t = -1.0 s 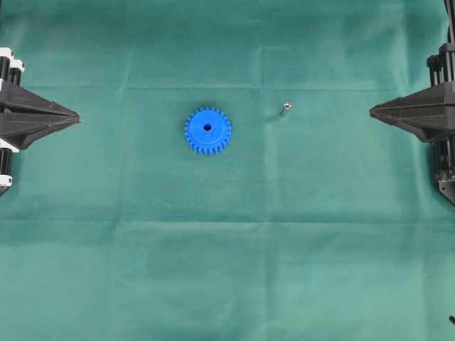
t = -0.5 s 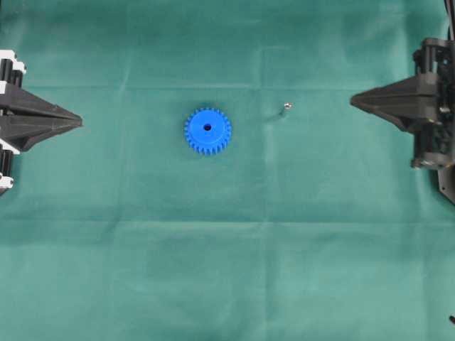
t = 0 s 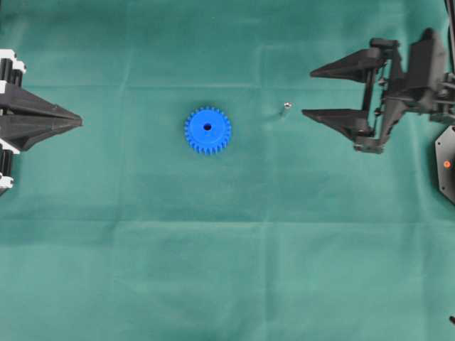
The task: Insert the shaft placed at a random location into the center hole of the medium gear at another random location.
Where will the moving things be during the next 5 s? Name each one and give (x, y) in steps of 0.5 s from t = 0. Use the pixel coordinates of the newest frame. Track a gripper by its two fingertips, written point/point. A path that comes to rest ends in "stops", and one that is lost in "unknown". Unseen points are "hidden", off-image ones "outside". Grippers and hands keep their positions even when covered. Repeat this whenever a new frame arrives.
small metal shaft: (286, 109) (286, 109) (285, 108) (285, 105) (285, 97) (285, 92) (244, 102) (213, 109) (209, 109) (207, 112) (206, 119)
robot's right gripper: (300, 112)/(308, 69) (280, 116)/(289, 80) (277, 116)/(286, 88) (280, 107)/(282, 101) (279, 91)/(281, 85) (279, 91)/(281, 84) (239, 102)/(240, 96) (200, 109)/(201, 102) (199, 108)/(200, 101) (198, 110)/(199, 103) (197, 118)/(198, 111)

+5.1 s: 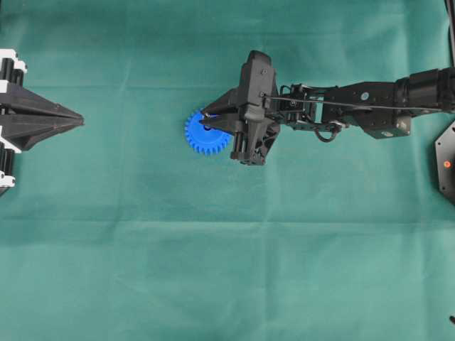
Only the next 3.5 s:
robot's right gripper: (197, 119)/(198, 113) (198, 124)/(199, 118) (198, 126)/(199, 120) (197, 133)/(200, 114) (194, 144)/(200, 103) (191, 130)/(197, 85) (207, 132)/(213, 87) (238, 136)/(244, 91)

